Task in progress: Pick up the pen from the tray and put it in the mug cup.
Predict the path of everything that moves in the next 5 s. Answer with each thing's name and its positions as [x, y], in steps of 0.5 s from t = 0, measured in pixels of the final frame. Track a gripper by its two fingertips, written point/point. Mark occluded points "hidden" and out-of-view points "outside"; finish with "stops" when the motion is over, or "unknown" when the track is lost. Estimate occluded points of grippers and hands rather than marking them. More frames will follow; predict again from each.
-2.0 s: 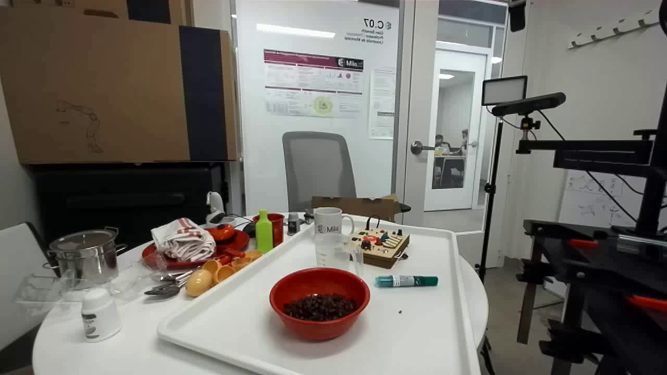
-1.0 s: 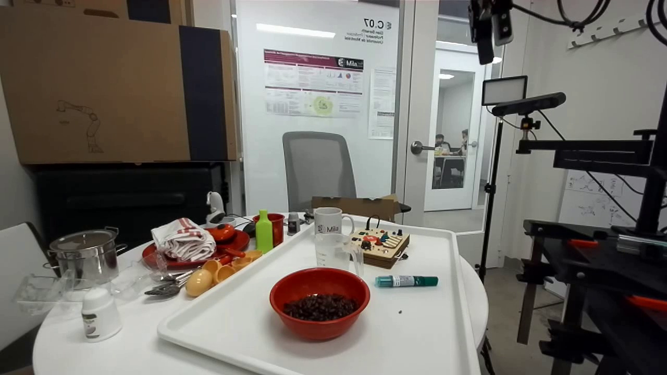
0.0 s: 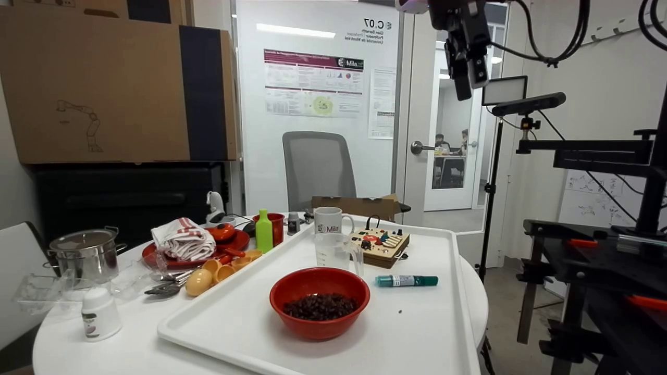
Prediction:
gripper: [464, 99]/[478, 89] [432, 153]/[456, 151] [423, 200]/[450, 203] [406, 219]/[424, 228] [404, 217]/[420, 225] [393, 234]/[405, 249] [378, 257]/[388, 277] [375, 270]/[383, 292] [375, 273]/[381, 292] [376, 280]/[378, 286] [374, 277]/[376, 282]

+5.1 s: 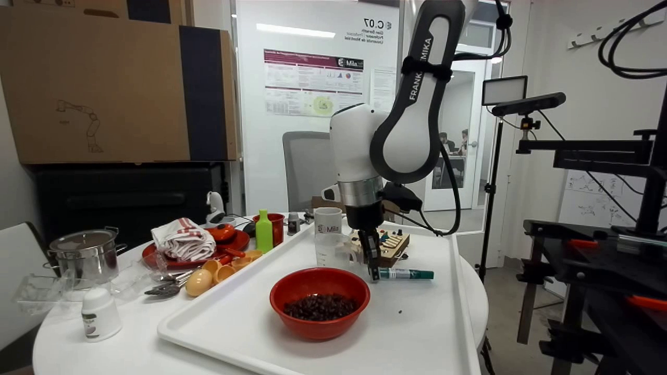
green marker pen: [402, 274] [391, 241] [371, 215] [357, 203] [345, 192] [335, 184] [330, 184] [332, 195] [327, 190] [325, 198] [327, 215]
gripper: [374, 275]/[375, 280] [363, 238]/[364, 242] [344, 209]/[343, 212] [336, 191]/[332, 194] [333, 178]/[328, 180] [322, 168]/[317, 169] [321, 168]/[315, 170] [324, 181]/[318, 184] [321, 171]/[315, 173] [315, 173]/[309, 175] [315, 182]/[313, 183]

